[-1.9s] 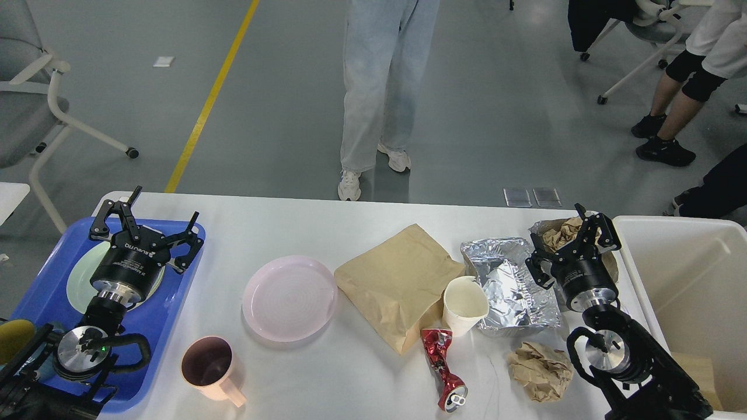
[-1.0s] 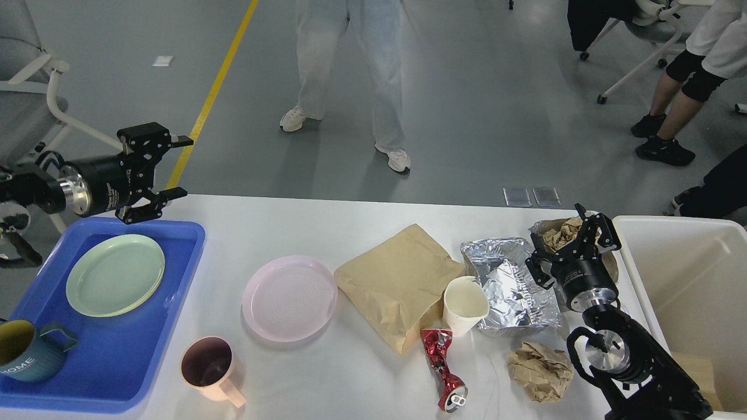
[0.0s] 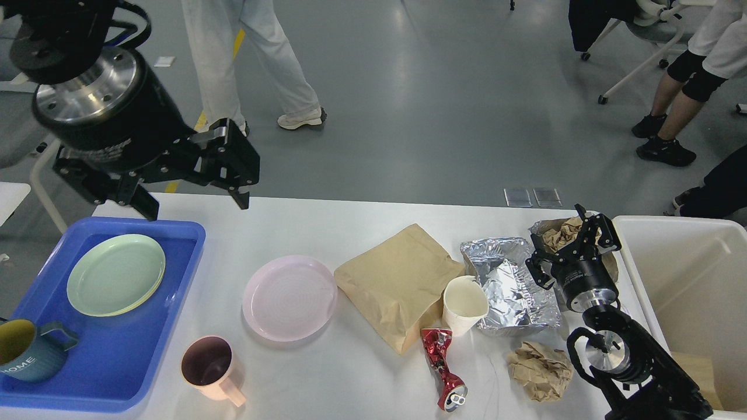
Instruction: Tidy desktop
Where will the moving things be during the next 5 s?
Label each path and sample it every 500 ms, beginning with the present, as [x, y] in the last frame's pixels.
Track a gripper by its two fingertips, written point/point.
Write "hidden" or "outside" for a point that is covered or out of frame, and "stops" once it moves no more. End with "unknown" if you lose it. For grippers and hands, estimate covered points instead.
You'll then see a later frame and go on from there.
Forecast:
pink mug: [211, 369] [211, 369] [211, 369] [211, 369] [211, 369] [212, 370] [202, 358] [173, 267] [118, 250] [102, 314] [88, 347]
robot's left gripper: [242, 197]/[161, 205] [222, 208]/[141, 226] [207, 304]/[147, 317] [207, 357]/[156, 369] [205, 374]/[180, 379] [194, 375]/[194, 375] [185, 375]/[185, 375] [144, 267]/[144, 267] [107, 249]/[107, 249] [70, 325]/[70, 325] [58, 352]/[58, 352]

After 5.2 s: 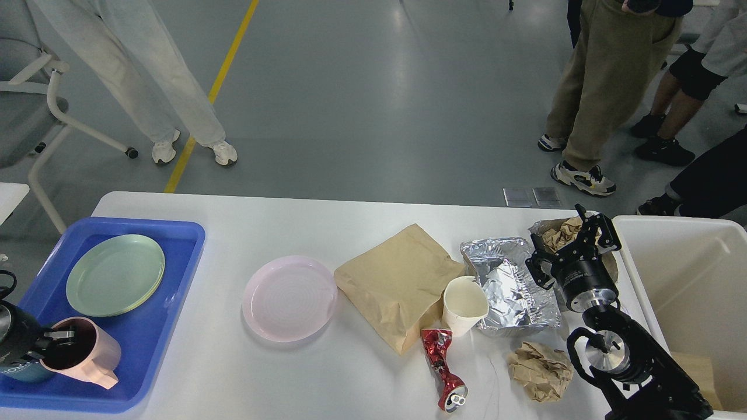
pink mug: [82, 351] [93, 354] [101, 349] stops
robot's left gripper: [55, 355]/[55, 355] [75, 359]/[64, 361] [96, 348]/[41, 367] [88, 311]/[27, 331] [206, 236]/[132, 248] [223, 215]/[146, 227] [251, 283]/[205, 309] [265, 318]/[228, 348] [266, 319]/[243, 338] [259, 333]/[257, 334] [254, 337]/[254, 337]

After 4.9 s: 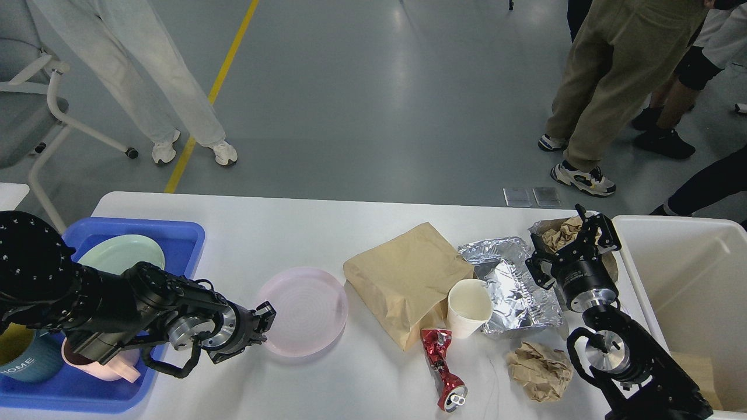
pink plate: [301, 313] [257, 300] [232, 232] [119, 220] [70, 241] [88, 249] [106, 258] [111, 270] stops
robot's left gripper: [257, 338]/[257, 338] [206, 323]/[206, 323] [164, 252]/[164, 252] [48, 249]/[48, 249] [16, 265]/[16, 265] [44, 285]/[44, 285] [70, 274]/[38, 299] [67, 249]/[23, 285] [145, 131]/[160, 177] [127, 118]/[183, 137] [139, 154]/[195, 163]

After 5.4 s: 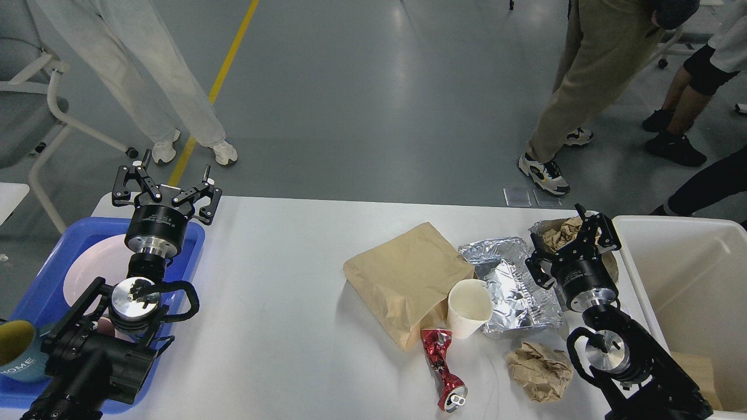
robot's left gripper: [155, 153]/[207, 168] [153, 194]/[203, 209] stops
robot's right gripper: [572, 202]/[532, 230] [572, 203]/[532, 230] [572, 202]/[532, 230] [572, 202]/[532, 230] [648, 148]/[606, 181] [615, 168]/[581, 204] [609, 148]/[575, 185] [603, 175]/[607, 218] [564, 201]/[613, 218] [579, 228]/[650, 212] [578, 240]/[659, 230]

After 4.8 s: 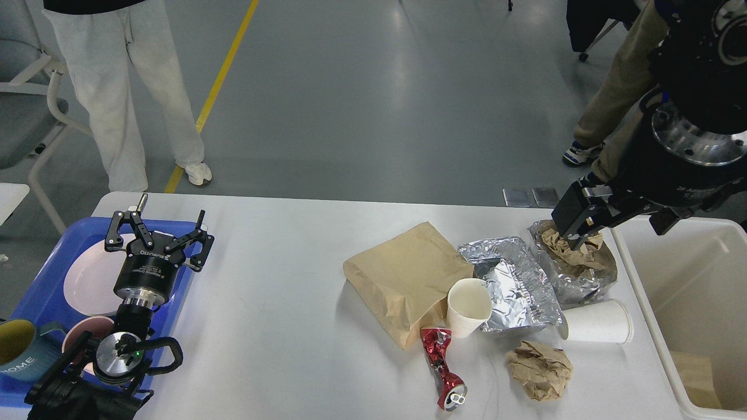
brown paper bag: [409, 281] [409, 281] [409, 281] [409, 281] [408, 283] [399, 291] [393, 290] [406, 243] [515, 202] [647, 214] [733, 272]
robot's right gripper: [577, 244]/[656, 229] [526, 247]/[600, 243] [382, 285]/[428, 317] [388, 292]/[421, 330] [403, 294]/[424, 322] [402, 310]/[402, 310] [405, 313]/[405, 313] [407, 250]/[407, 250] [572, 178]/[572, 178] [702, 196]/[702, 196] outside

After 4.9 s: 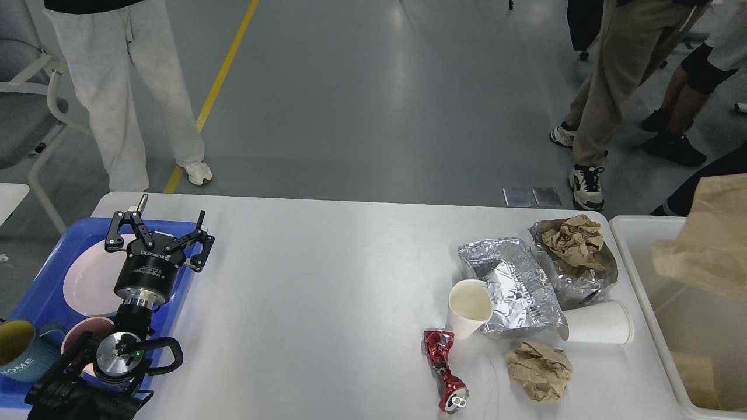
brown paper bag: [718, 237] [723, 298] [710, 336] [701, 335] [668, 305] stops
robot's right gripper: outside outside [725, 370]/[726, 370] [699, 351]/outside [736, 326]/outside [688, 260]/outside [602, 250]/[680, 238] [566, 265]/[631, 259] [523, 308]/[563, 346] [515, 295]/[540, 339] [519, 323]/[519, 323]

